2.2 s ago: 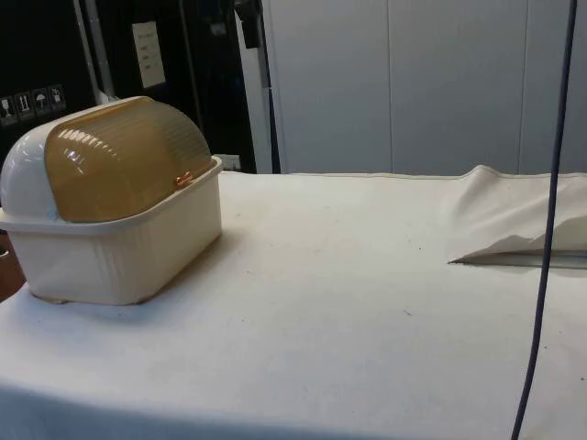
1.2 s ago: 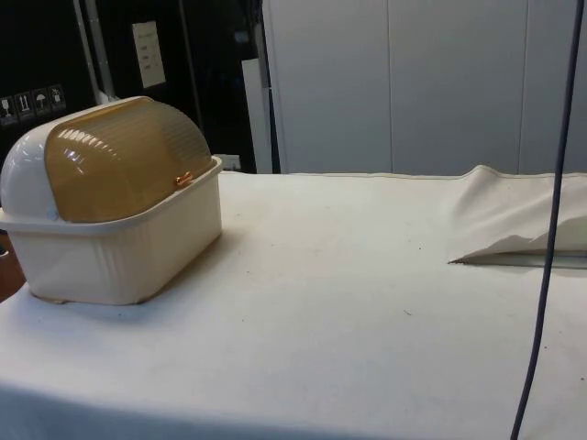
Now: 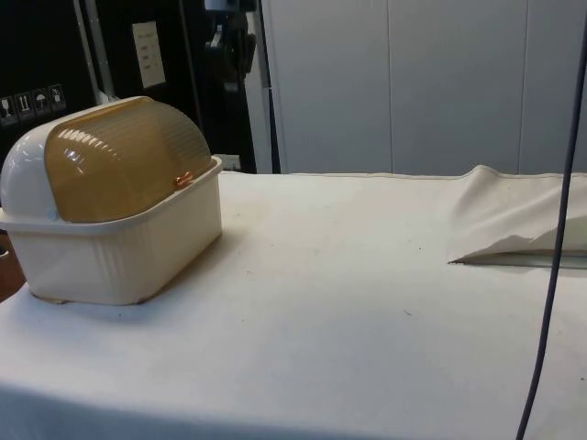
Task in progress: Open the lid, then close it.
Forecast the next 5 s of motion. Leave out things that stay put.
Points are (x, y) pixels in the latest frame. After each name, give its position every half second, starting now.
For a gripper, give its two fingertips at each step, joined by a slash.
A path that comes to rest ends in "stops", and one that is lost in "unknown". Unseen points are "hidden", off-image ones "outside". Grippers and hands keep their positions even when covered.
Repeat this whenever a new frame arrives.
translucent amber lid: (123, 158) (123, 158) (123, 158) (123, 158) (123, 158) (123, 158) (120, 156) (117, 154) (113, 148) (106, 145) (99, 144)
black robot gripper: (231, 108)/(235, 104) (227, 137)/(230, 133) (222, 165)/(226, 161) (214, 171)/(218, 167) (207, 177)/(211, 173) (199, 182)/(204, 179) (196, 180)/(201, 177) (191, 175)/(196, 171) (181, 157)/(186, 153) (164, 141)/(169, 137) (144, 127)/(149, 123)

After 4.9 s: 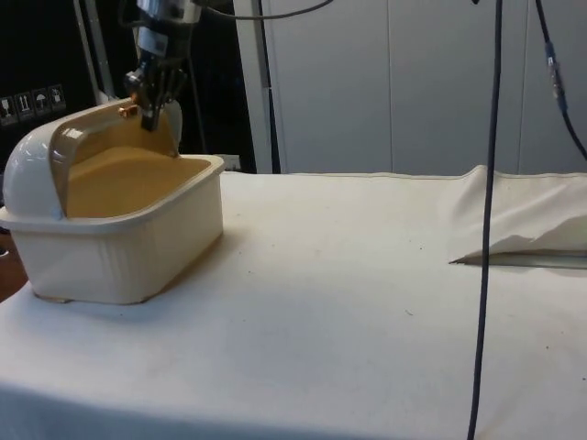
translucent amber lid: (100, 143) (94, 148) (94, 148) (94, 148) (94, 148) (96, 146) (98, 144) (103, 143) (112, 146) (123, 156) (125, 158)
black robot gripper: (148, 129)/(152, 126) (131, 115)/(136, 113) (139, 107)/(144, 104) (121, 95)/(126, 92) (108, 93)/(112, 91) (108, 101)/(112, 98) (110, 111)/(115, 108) (119, 120)/(124, 118) (139, 132)/(144, 129) (162, 147)/(167, 144) (190, 152)/(195, 149)

